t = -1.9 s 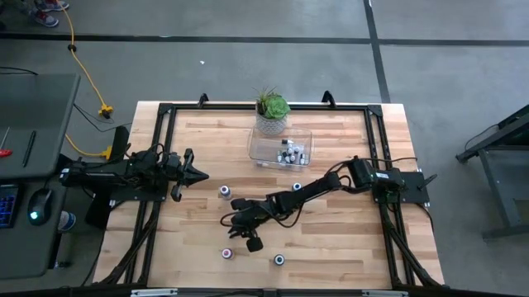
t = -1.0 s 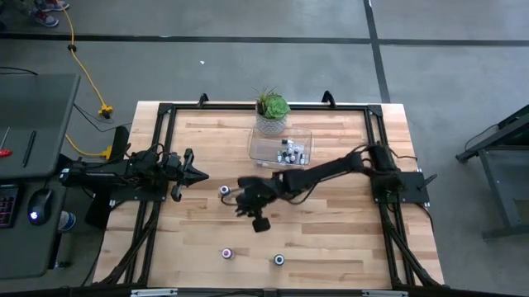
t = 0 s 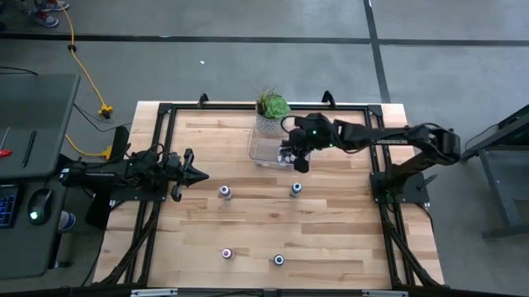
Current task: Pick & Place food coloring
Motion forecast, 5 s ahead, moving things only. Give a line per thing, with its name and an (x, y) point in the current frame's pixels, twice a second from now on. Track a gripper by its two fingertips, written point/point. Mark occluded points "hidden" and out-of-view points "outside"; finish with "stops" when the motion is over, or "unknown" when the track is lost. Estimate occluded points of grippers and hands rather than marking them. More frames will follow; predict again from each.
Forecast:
right gripper: (280, 144)/(281, 149) (282, 142)/(282, 147) (280, 142)/(281, 147) (279, 142)/(280, 148) (279, 139)/(280, 151) (279, 135)/(280, 150) (265, 150)/(268, 160) (249, 163)/(252, 174) (233, 176)/(236, 188) (222, 184)/(225, 198) (219, 186)/(223, 199)

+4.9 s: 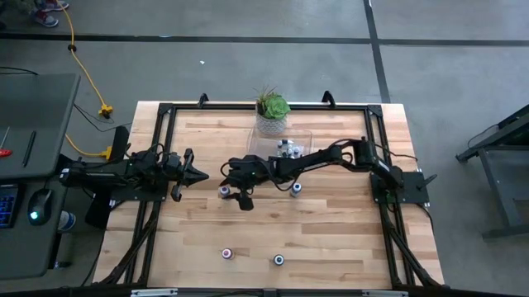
purple food coloring bottle: (225, 192) (226, 194) (229, 191) (239, 171) (257, 145) (262, 143) stops
right gripper: (219, 186)/(222, 199) (221, 188)/(224, 198) (223, 185)/(225, 195) (233, 165)/(235, 174) (252, 138)/(253, 148) (258, 136)/(258, 146) (264, 133)/(263, 143) (262, 133)/(261, 143) (261, 132)/(260, 144) (264, 134)/(263, 148) (266, 138)/(267, 152)

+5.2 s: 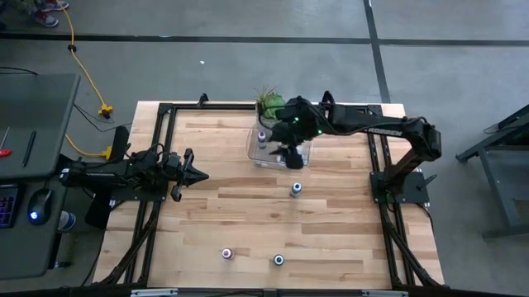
blue food coloring bottle: (296, 190) (296, 190) (296, 190) (295, 190) (294, 191) (293, 191) (287, 189) (279, 174) (280, 160) (283, 146) (279, 141)
right gripper: (268, 139)/(269, 154) (289, 165)/(296, 179) (297, 175)/(302, 187) (294, 180)/(299, 192) (292, 183)/(296, 194) (291, 185)/(295, 195) (286, 183)/(289, 192) (278, 167)/(280, 177) (279, 152)/(281, 162) (281, 137)/(284, 148) (277, 133)/(279, 143)

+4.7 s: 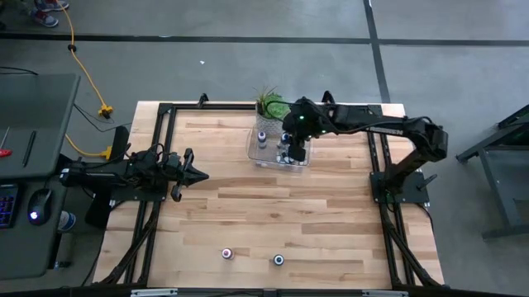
blue food coloring bottle: (283, 141) (277, 141) (272, 141) (272, 142) (272, 142) hidden hidden hidden hidden hidden (272, 142)
right gripper: (282, 132)/(284, 143) (275, 133)/(277, 144) (269, 134)/(270, 145) (268, 134)/(270, 146) (268, 133)/(270, 148) (266, 148)/(270, 162) (264, 163)/(269, 175) (259, 180)/(266, 192) (246, 206)/(253, 217) (233, 231)/(240, 242) (225, 247)/(232, 258)

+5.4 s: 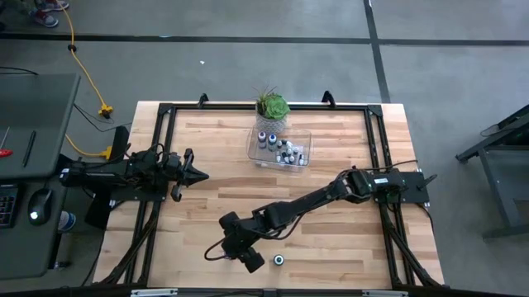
pink food coloring bottle: (227, 253) (227, 253) (227, 253) (227, 253) hidden hidden hidden hidden hidden hidden (264, 139)
right gripper: (224, 248)/(231, 260) (224, 249)/(229, 261) (224, 250)/(228, 260) (224, 247)/(228, 256) (224, 237)/(228, 246) (225, 228)/(227, 237) (228, 202)/(230, 211) (238, 160)/(238, 170) (247, 137)/(247, 147) (255, 132)/(255, 143) (262, 133)/(262, 144)

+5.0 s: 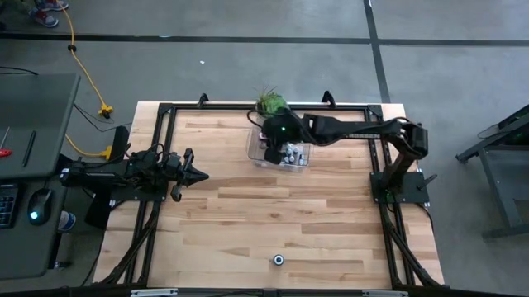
pink food coloring bottle: (264, 139) (262, 142) (261, 145) (260, 148) stops
right gripper: (262, 133)/(262, 144) (260, 136)/(260, 146) (258, 138)/(258, 148) (257, 141)/(257, 151) (257, 141)/(256, 153) (264, 151)/(268, 164) (273, 171)/(282, 183) (282, 215)/(291, 226) (281, 247)/(290, 257) (273, 257)/(282, 267) (272, 258)/(280, 268)

